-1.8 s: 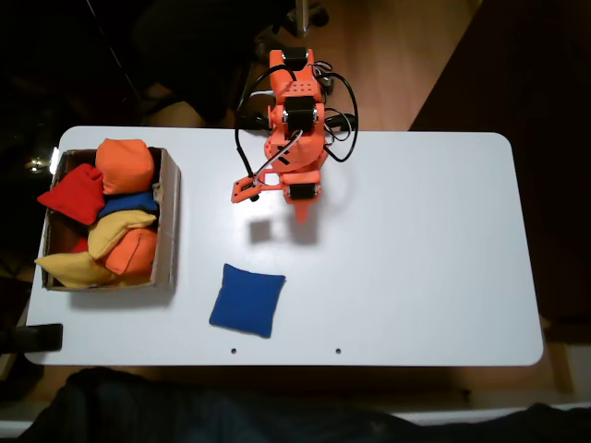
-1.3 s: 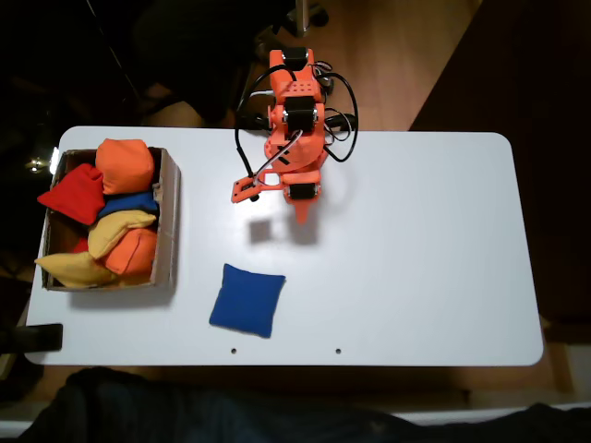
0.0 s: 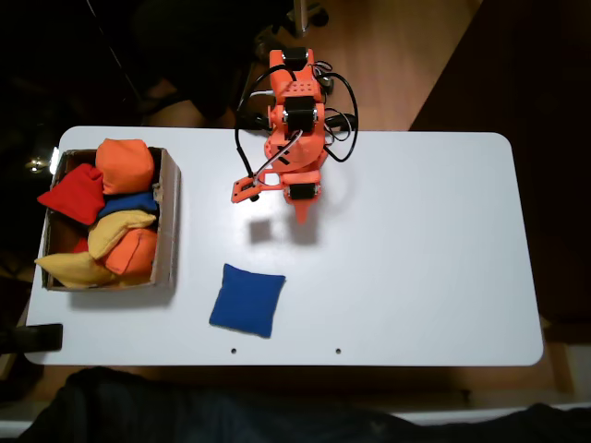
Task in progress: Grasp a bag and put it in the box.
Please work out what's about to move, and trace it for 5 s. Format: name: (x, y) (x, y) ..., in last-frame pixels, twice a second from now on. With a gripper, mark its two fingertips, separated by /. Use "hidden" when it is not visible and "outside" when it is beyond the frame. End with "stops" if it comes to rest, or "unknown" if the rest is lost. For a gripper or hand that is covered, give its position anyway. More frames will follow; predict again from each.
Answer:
gripper: (301, 222)/(301, 222) (301, 222)/(301, 222) (301, 222)/(301, 222) (302, 222)/(302, 222) (302, 222)/(302, 222) (302, 228)/(302, 228) (299, 239)/(299, 239) (299, 242)/(299, 242) (300, 241)/(300, 241) (294, 246)/(294, 246) (279, 254)/(279, 254)

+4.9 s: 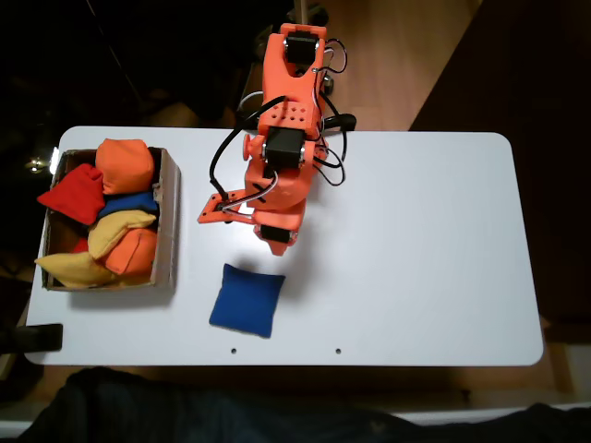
gripper: (283, 253)/(283, 253) (260, 262)/(260, 262) (246, 268)/(246, 268) (241, 273)/(240, 276) (241, 274)/(234, 287) (246, 275)/(235, 297) (250, 273)/(233, 311) (250, 275)/(232, 319) (254, 272)/(233, 323) stops

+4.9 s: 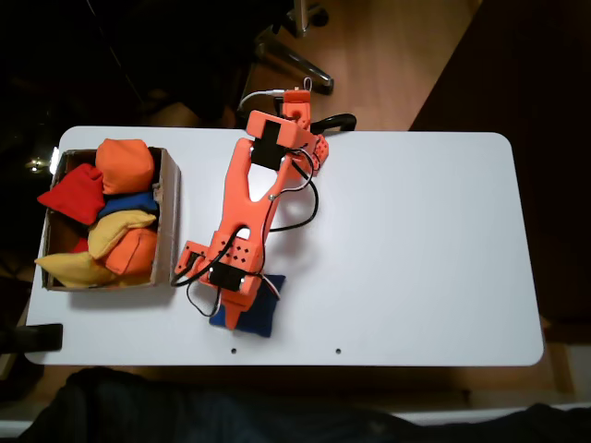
blue bean bag: (248, 300) (248, 300) (248, 299) (248, 298) (249, 291) (250, 285) (246, 283) (239, 282) (223, 279) (197, 271) (161, 260)
gripper: (254, 277)/(233, 326) (255, 277)/(234, 326) (255, 276)/(236, 325) (253, 280)/(243, 309) (253, 280)/(248, 295) (253, 278)/(251, 286) (250, 278)/(247, 286) (243, 278)/(240, 285) (225, 275)/(221, 282) (199, 266)/(194, 273) (164, 257)/(156, 263)

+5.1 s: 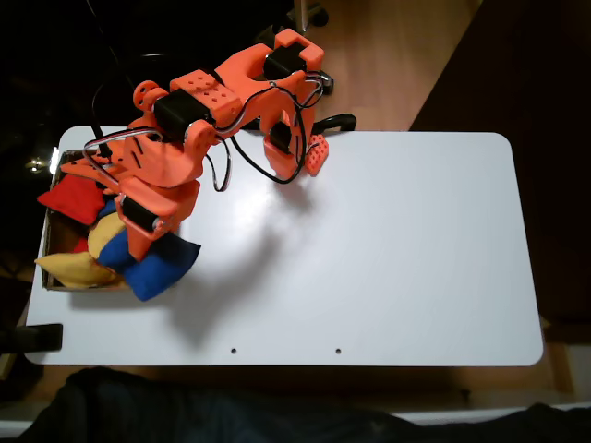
blue bean bag: (151, 258) (122, 239) (92, 221) (69, 212) (62, 215) (62, 219) (66, 223) (73, 229) stops
gripper: (154, 255)/(146, 260) (120, 242)/(111, 246) (97, 223)/(86, 226) (73, 212)/(61, 213) (63, 214)/(51, 215) (63, 219)/(51, 220) (64, 219)/(53, 221) (76, 220)/(62, 223) (77, 215)/(43, 222) (84, 214)/(24, 225) (93, 214)/(28, 226)

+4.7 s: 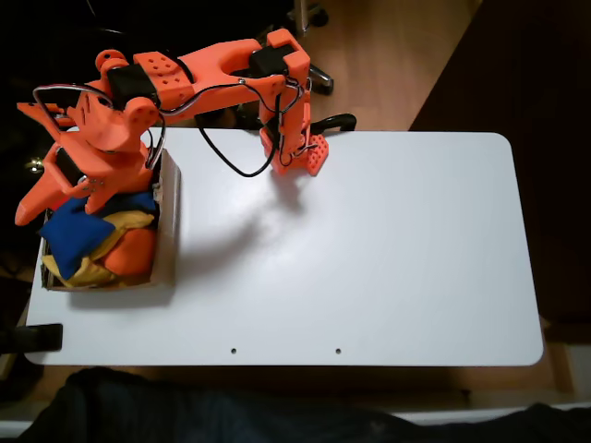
gripper: (85, 214)/(20, 226) (100, 215)/(36, 227) (132, 222)/(76, 237) (171, 231)/(127, 247) (208, 236)/(177, 253) (235, 238)/(214, 255) (268, 240)/(262, 255) (292, 236)/(292, 242) (309, 231)/(309, 231) stops

